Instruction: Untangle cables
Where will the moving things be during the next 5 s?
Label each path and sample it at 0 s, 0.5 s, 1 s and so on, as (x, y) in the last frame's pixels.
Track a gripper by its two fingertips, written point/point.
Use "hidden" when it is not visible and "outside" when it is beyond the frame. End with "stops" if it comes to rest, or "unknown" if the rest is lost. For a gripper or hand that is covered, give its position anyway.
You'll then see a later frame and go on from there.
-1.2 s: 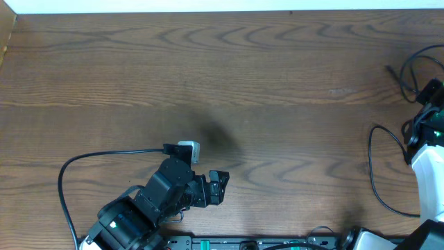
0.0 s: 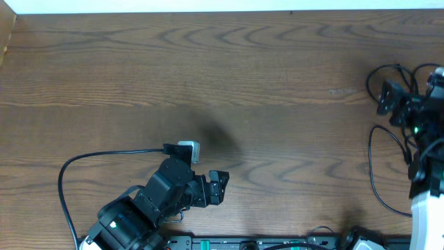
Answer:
robot's right gripper: (385, 84)/(426, 91) (363, 105)/(402, 104) (347, 115)/(376, 117) (339, 114)/(371, 112) (357, 110)/(406, 103) (353, 124)/(401, 119) (340, 128)/(383, 126) (336, 137)/(375, 139) stops

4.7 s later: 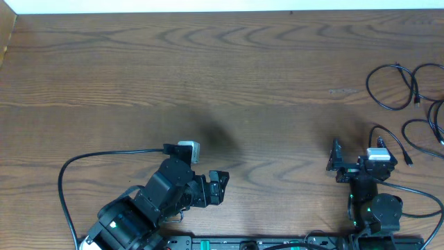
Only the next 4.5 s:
robot's left gripper: (203, 172)/(235, 177) (203, 173)/(234, 177) (195, 179)/(226, 187) (206, 156)/(231, 179) (184, 132)/(215, 158) (147, 129)/(186, 143) (138, 136)/(175, 142) stops

